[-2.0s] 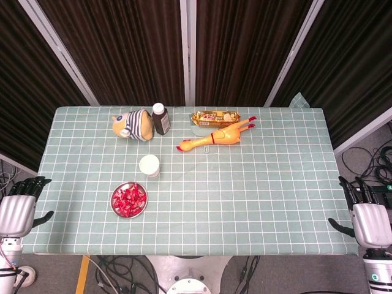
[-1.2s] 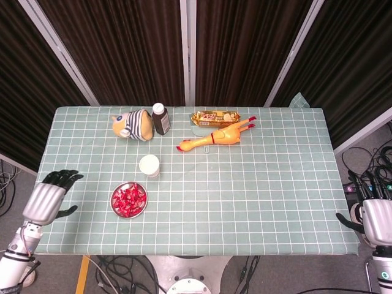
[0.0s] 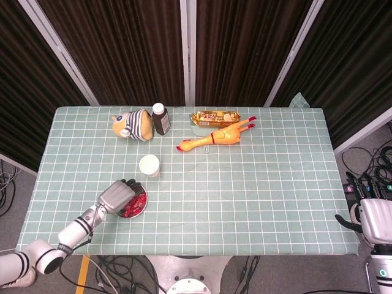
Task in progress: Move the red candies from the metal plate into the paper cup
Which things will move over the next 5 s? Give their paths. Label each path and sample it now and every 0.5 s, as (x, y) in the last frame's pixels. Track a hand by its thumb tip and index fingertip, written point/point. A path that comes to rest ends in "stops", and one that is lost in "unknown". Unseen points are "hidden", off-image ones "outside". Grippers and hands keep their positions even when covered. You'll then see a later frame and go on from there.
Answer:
cluster of red candies: (134, 194) (134, 195) (132, 198) (133, 197) (143, 180) (157, 165) (155, 162) (154, 162) (154, 164) (151, 166) (151, 166)
left robot hand: (124, 211)/(142, 190) (127, 213)/(141, 192) (129, 207)/(136, 195) (130, 203)/(133, 195) (139, 184)/(144, 176) (153, 170)/(158, 162) (152, 167)/(156, 159) (151, 167)/(154, 159) (148, 166)/(153, 160) (148, 165)/(157, 155) (110, 179)/(118, 159)
right robot hand: (336, 216)/(347, 172) (336, 216)/(347, 173) (337, 217)/(349, 174) (337, 218)/(350, 174) (339, 217)/(352, 174) (343, 217)/(356, 173) (344, 217)/(358, 173) (343, 217)/(357, 173) (343, 217)/(357, 173) (344, 217)/(358, 174) (342, 216)/(355, 172)

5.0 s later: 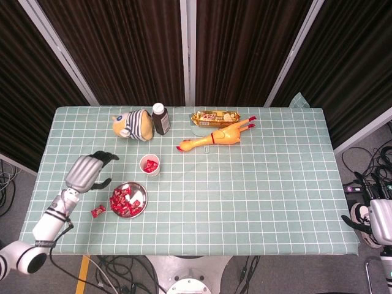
red wrapped candy: (98, 211) (98, 211) (98, 211) (98, 211) (99, 208) (99, 207) (100, 206) (113, 192) (136, 169) (150, 163) (151, 165)
left robot hand: (110, 179)/(118, 159) (101, 209)/(107, 191) (101, 216)/(109, 192) (100, 214)/(105, 192) (99, 211)/(101, 197) (101, 211)/(104, 202) (100, 210)/(101, 203) (113, 195)/(114, 189) (135, 172)/(137, 165) (149, 167)/(152, 160) (148, 165)/(157, 150)

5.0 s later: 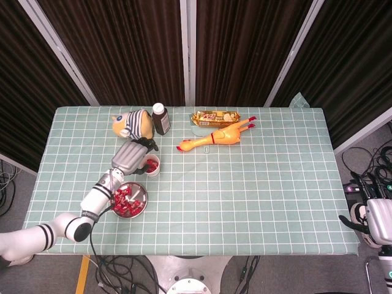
red wrapped candy: (118, 197) (118, 197) (118, 197) (119, 198) (120, 199) (122, 198) (122, 196) (126, 187) (146, 167) (151, 164) (151, 165)
left robot hand: (148, 165)/(157, 150) (125, 190)/(132, 174) (119, 204)/(126, 186) (121, 208)/(127, 189) (121, 208)/(127, 189) (123, 205)/(128, 192) (124, 202)/(128, 193) (128, 192)/(131, 184) (146, 171)/(148, 164) (148, 167)/(153, 156) (128, 172)/(133, 159)

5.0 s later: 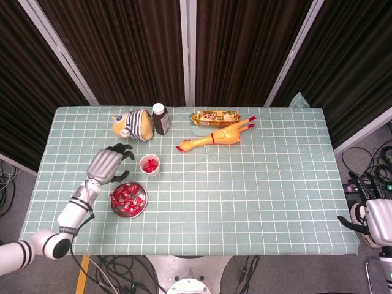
red wrapped candy: (114, 200) (114, 200) (114, 200) (116, 199) (117, 198) (119, 200) (121, 202) (120, 203) (123, 195) (139, 172) (151, 163)
left robot hand: (128, 172)/(133, 159) (111, 202)/(116, 187) (111, 203)/(115, 189) (113, 202)/(118, 188) (113, 208)/(121, 187) (115, 210)/(123, 191) (117, 208)/(123, 195) (118, 207)/(123, 199) (121, 199)/(124, 191) (138, 177)/(141, 168) (151, 168)/(155, 158)

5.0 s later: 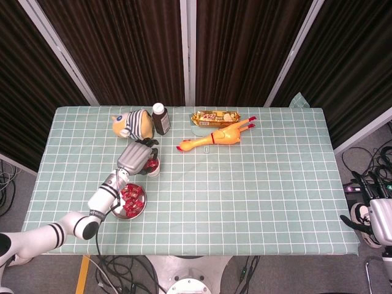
red wrapped candy: (131, 196) (131, 196) (131, 196) (131, 196) (133, 195) (134, 195) (132, 195) (131, 195) (130, 196) (130, 192) (134, 173)
left robot hand: (151, 168)/(155, 158) (140, 165)/(148, 146) (113, 187)/(118, 175) (128, 200)/(135, 188) (132, 198)/(138, 187) (131, 198)/(137, 188) (128, 199)/(134, 188) (127, 199)/(131, 189) (126, 199)/(130, 190) (127, 195)/(131, 189) (131, 177)/(133, 169)
right robot hand: (341, 216)/(353, 171) (338, 216)/(350, 171) (334, 216)/(344, 171) (333, 217)/(342, 172) (336, 216)/(345, 172) (333, 217)/(342, 173) (331, 219)/(338, 175) (329, 221)/(334, 177) stops

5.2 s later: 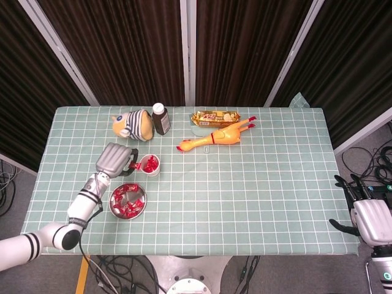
red wrapped candy: (135, 166) (144, 163) (149, 165) stops
red wrapped candy: (119, 192) (119, 192) (119, 192) (119, 192) (119, 192) (120, 192) (121, 193) (122, 194) (122, 190) (130, 179) (144, 166)
left robot hand: (132, 169)/(134, 162) (141, 166)/(144, 159) (138, 168)/(143, 156) (122, 182)/(126, 170) (119, 195)/(123, 183) (118, 198)/(122, 186) (120, 198)/(124, 188) (121, 198)/(124, 190) (120, 194)/(123, 186) (128, 183)/(131, 175) (142, 170)/(145, 162)

